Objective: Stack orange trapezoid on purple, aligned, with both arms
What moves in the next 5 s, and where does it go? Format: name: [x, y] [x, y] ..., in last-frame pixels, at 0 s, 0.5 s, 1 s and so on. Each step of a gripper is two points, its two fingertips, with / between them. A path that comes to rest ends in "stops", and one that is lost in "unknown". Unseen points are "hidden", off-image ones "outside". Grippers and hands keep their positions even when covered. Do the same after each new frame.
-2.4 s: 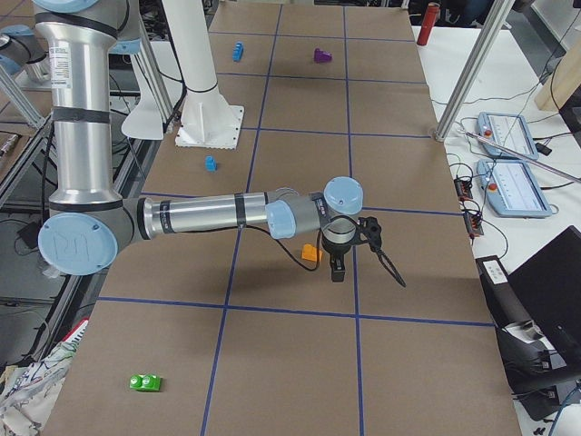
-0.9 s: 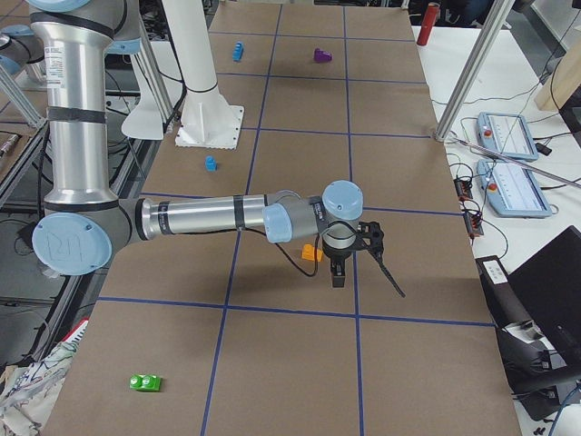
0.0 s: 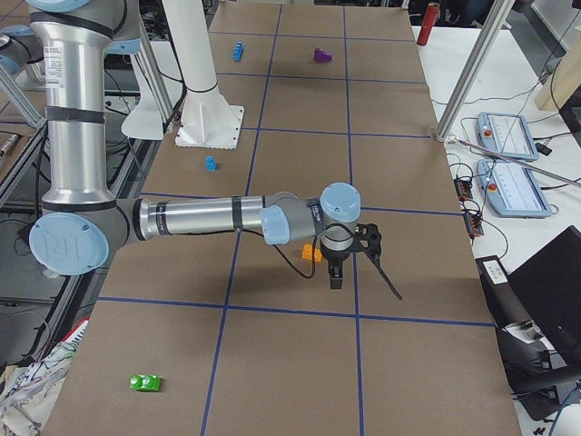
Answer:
purple trapezoid block: [322, 56] [322, 56] [322, 56] [322, 56] [322, 56] [322, 56] [324, 56] [326, 55] [327, 59] [323, 86] [320, 113]
robot's left gripper: outside/[332, 4] outside/[331, 7] outside/[330, 7] [331, 5]/[330, 13] [327, 26]/[327, 34] [321, 45]/[322, 54] [319, 50]/[320, 58] [319, 55]/[319, 58] [326, 56]/[327, 59] [323, 84]/[321, 88] [318, 115]/[317, 120]

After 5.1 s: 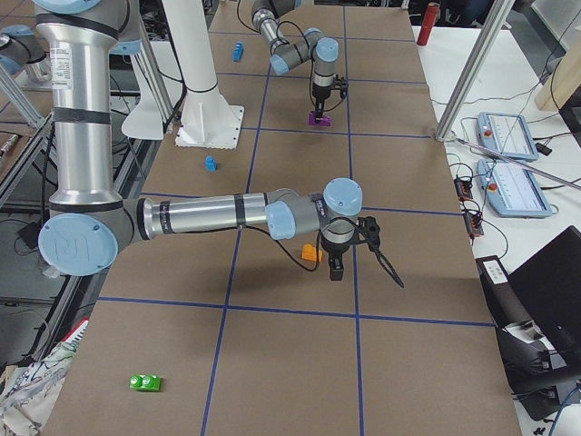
purple trapezoid block: [319, 120] [315, 125] [313, 127] [312, 128] [311, 129] [310, 129] [310, 129] [310, 129] [310, 129] [310, 129] hidden
orange trapezoid block: [311, 253] [311, 253] [311, 253] [311, 253] [311, 253] [311, 253] [311, 253] [311, 253] [311, 253] [311, 253] [316, 225]
robot's left gripper: [316, 118]/[316, 123] [311, 124]/[311, 129] [309, 126]/[308, 131] [307, 127]/[307, 132] [310, 121]/[310, 132] [319, 103]/[320, 115] [320, 99]/[322, 111] stops
robot's right gripper: [330, 248]/[334, 276] [330, 248]/[333, 276] [329, 248]/[333, 276] [329, 248]/[333, 276] [328, 246]/[332, 274] [327, 230]/[328, 255] [322, 233]/[320, 255] [317, 239]/[315, 261] [314, 244]/[313, 265] [313, 249]/[312, 260] [315, 232]/[315, 241]

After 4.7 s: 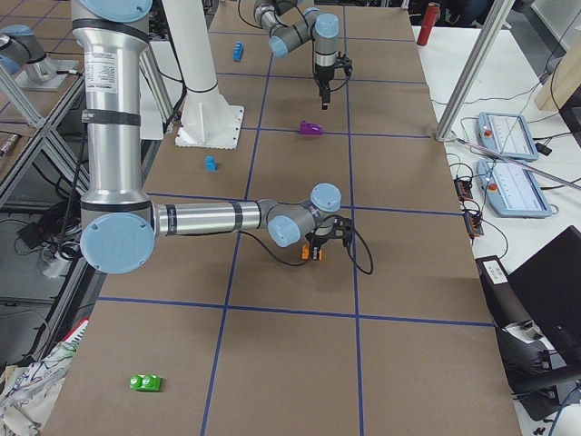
orange trapezoid block: [311, 253] [320, 202] [327, 155] [317, 137] [306, 119] stops
robot's left gripper: [320, 98]/[323, 110] [323, 94]/[325, 106] [323, 74]/[322, 85] [327, 64]/[325, 76] stops
robot's right gripper: [313, 249]/[312, 257] [324, 207]/[323, 215] [326, 151]/[326, 158] [309, 121]/[309, 127] stops

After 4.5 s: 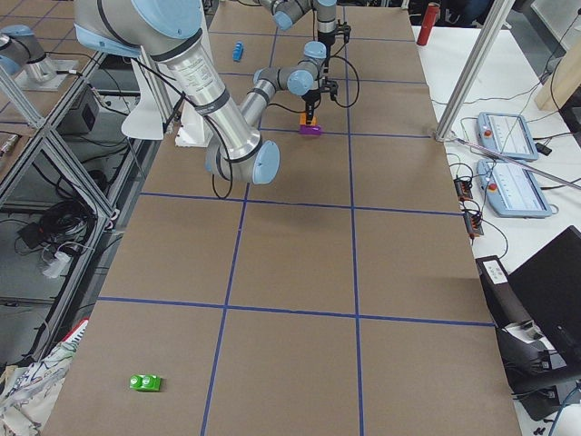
robot's left gripper: [326, 62]/[324, 74] [326, 62]/[324, 74] [326, 62]/[324, 74] [326, 62]/[324, 74] [325, 63]/[324, 74] [325, 62]/[324, 74] [331, 51]/[327, 62] [337, 23]/[331, 33] outside/[335, 6] outside outside
robot's right gripper: [308, 119]/[308, 124] [307, 119]/[308, 125] [306, 121]/[306, 126] [306, 122]/[306, 127] [306, 122]/[306, 127] [307, 112]/[308, 125] [321, 113]/[321, 129] [339, 158]/[341, 178] [337, 219]/[342, 244] [329, 258]/[335, 287] [326, 265]/[331, 295]

